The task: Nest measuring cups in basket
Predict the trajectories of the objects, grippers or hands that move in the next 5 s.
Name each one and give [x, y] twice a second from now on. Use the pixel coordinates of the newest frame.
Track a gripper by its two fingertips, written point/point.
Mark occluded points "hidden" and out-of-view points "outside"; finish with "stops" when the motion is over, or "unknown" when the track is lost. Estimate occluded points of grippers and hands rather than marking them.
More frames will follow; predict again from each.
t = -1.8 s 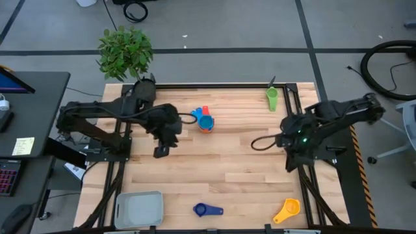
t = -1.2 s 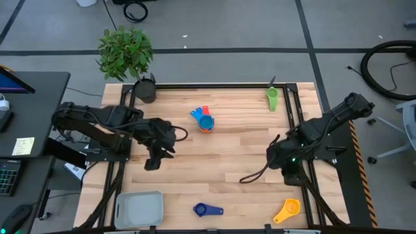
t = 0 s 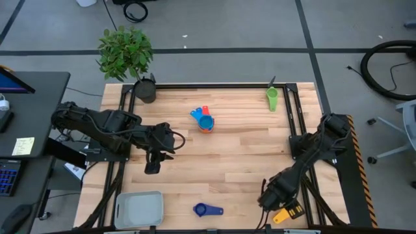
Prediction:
yellow measuring cup: [288, 210] [287, 210] [286, 210] [282, 209] [262, 200] [245, 181] [240, 177] [240, 178] stops
robot's left gripper: [175, 154]/[174, 159] [175, 154]/[174, 159] [175, 154]/[174, 159] [175, 154]/[174, 159] [175, 154]/[174, 159] [175, 154]/[174, 159] [175, 154]/[174, 159] [175, 154]/[174, 160] [176, 155]/[175, 160] [199, 156]/[199, 161] [226, 168]/[228, 172]
robot's right gripper: [293, 207]/[289, 200] [293, 207]/[289, 200] [292, 206]/[289, 199] [286, 202]/[286, 201] [268, 195]/[268, 194] [251, 180]/[252, 180] [245, 178]/[248, 177] [246, 183]/[252, 181] [244, 181]/[247, 179] [255, 172]/[254, 169] [265, 172]/[260, 168]

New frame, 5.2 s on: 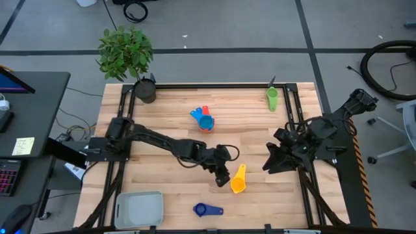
yellow measuring cup: [239, 180] [239, 180] [239, 180] [239, 180] [238, 180] [238, 182] [239, 182] [236, 156] [217, 129] [211, 122] [209, 119]
robot's left gripper: [228, 172]/[230, 175] [227, 178]/[229, 181] [229, 179]/[231, 182] [231, 179]/[233, 182] [232, 180]/[235, 182] [231, 180]/[233, 182] [233, 180]/[233, 181] [234, 157]/[234, 157] [210, 127]/[211, 127] [203, 117]/[204, 117] [202, 117]/[203, 117]

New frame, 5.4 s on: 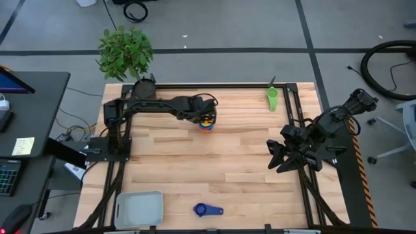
robot's left gripper: [201, 117]/[202, 117] [201, 119]/[202, 119] [203, 122]/[206, 123] [203, 121]/[206, 122] [203, 116]/[206, 117] [183, 120]/[187, 121] [183, 114]/[186, 116] [188, 115]/[191, 117] [189, 122]/[192, 123] [192, 124]/[195, 125] [195, 124]/[198, 125]
robot's right gripper: [276, 171]/[268, 168] [277, 171]/[269, 167] [278, 172]/[269, 168] [278, 172]/[269, 168] [275, 174]/[267, 169] [240, 144]/[240, 139] [218, 126]/[220, 123] [224, 119]/[227, 116] [228, 119]/[230, 116] [225, 119]/[226, 118] [223, 119]/[223, 118]

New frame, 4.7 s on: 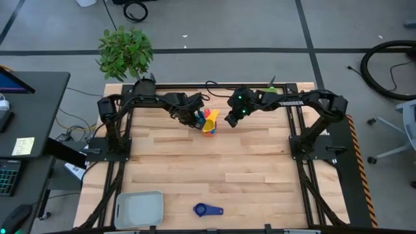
robot's left gripper: [192, 125]/[195, 126] [196, 123]/[198, 124] [200, 119]/[203, 120] [201, 117]/[204, 117] [197, 118]/[200, 119] [202, 117]/[204, 118] [203, 118]/[206, 119] [204, 117]/[207, 118] [204, 116]/[207, 117] [201, 115]/[204, 117] [205, 123]/[206, 125]
robot's right gripper: [224, 119]/[225, 119] [220, 118]/[220, 118] [216, 118]/[216, 117] [218, 115]/[218, 115] [222, 116]/[222, 116] [220, 115]/[220, 115] [216, 118]/[216, 118] [215, 119]/[215, 119] [219, 118]/[219, 117] [227, 108]/[227, 107] [243, 102]/[243, 101]

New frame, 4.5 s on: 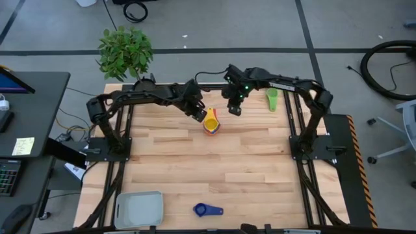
green measuring cup: [272, 98] [272, 98] [272, 98] [272, 98] [272, 98] [272, 98] [272, 98] [270, 98] [267, 97] [259, 106] [253, 121]
robot's left gripper: [201, 115]/[204, 117] [205, 123]/[206, 125] [206, 129]/[207, 131] stops
robot's right gripper: [227, 108]/[227, 107] [243, 102]/[243, 101] [255, 90]/[259, 87] [263, 88]/[268, 86] [268, 95]/[272, 93] [266, 94]/[270, 92] [266, 93]/[271, 92] [263, 98]/[267, 96] [261, 96]/[261, 96] [252, 109]/[252, 109] [247, 130]/[246, 129]

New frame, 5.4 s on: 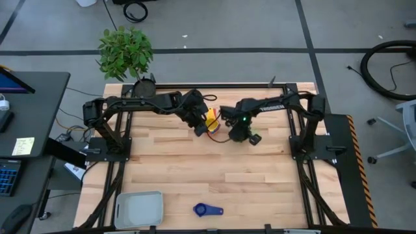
green measuring cup: [245, 133] [235, 150] [232, 155] [231, 157] stops
robot's left gripper: [208, 129]/[209, 131] [208, 131]/[209, 133] [208, 131]/[209, 133] [208, 131]/[209, 133] [207, 132]/[208, 134] [207, 133]/[208, 135] [209, 137]/[210, 140] [215, 138]/[216, 139] [204, 134]/[204, 134] [210, 143]/[210, 144] [218, 154]/[218, 160]
robot's right gripper: [241, 143]/[241, 142] [233, 155]/[233, 155] [235, 164]/[233, 164] [234, 164]/[230, 162] [233, 162]/[230, 160] [249, 163]/[246, 160] [264, 169]/[263, 167] [271, 155]/[270, 153] [277, 145]/[275, 141] [282, 143]/[280, 139] [283, 142]/[280, 139]

